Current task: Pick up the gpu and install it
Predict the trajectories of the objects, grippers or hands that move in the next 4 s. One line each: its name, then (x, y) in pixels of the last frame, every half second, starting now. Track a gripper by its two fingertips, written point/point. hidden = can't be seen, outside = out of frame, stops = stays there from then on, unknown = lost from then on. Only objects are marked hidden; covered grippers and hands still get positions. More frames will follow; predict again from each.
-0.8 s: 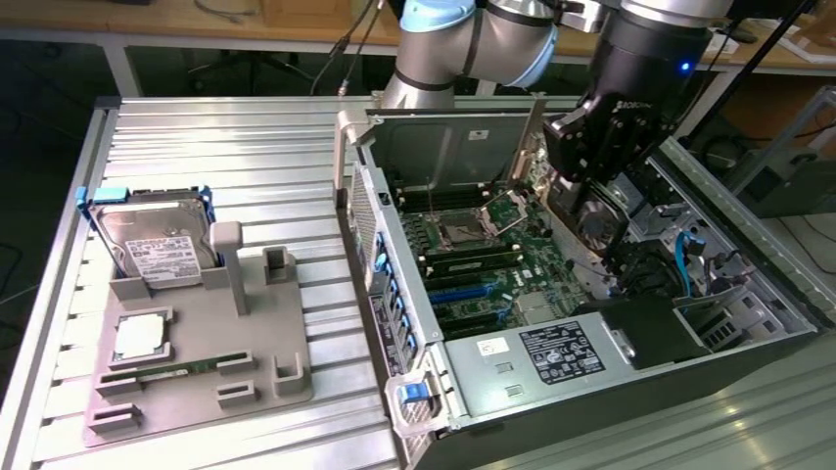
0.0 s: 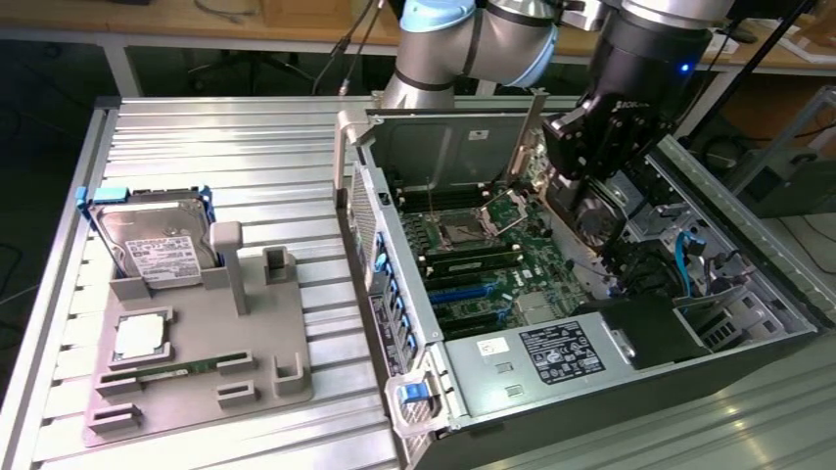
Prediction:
graphics card with black fan: (568, 189) (566, 183) (561, 184) (558, 186) (555, 188) (553, 191) (549, 194) (547, 198) (543, 202)
gripper: (580, 201)/(566, 203) (576, 195)/(563, 199) (574, 195)/(562, 199) (572, 195)/(562, 201) (570, 197)/(561, 203) (567, 200)/(559, 207) (565, 203)/(557, 211) (562, 206)/(556, 215) (559, 209)/(555, 218)

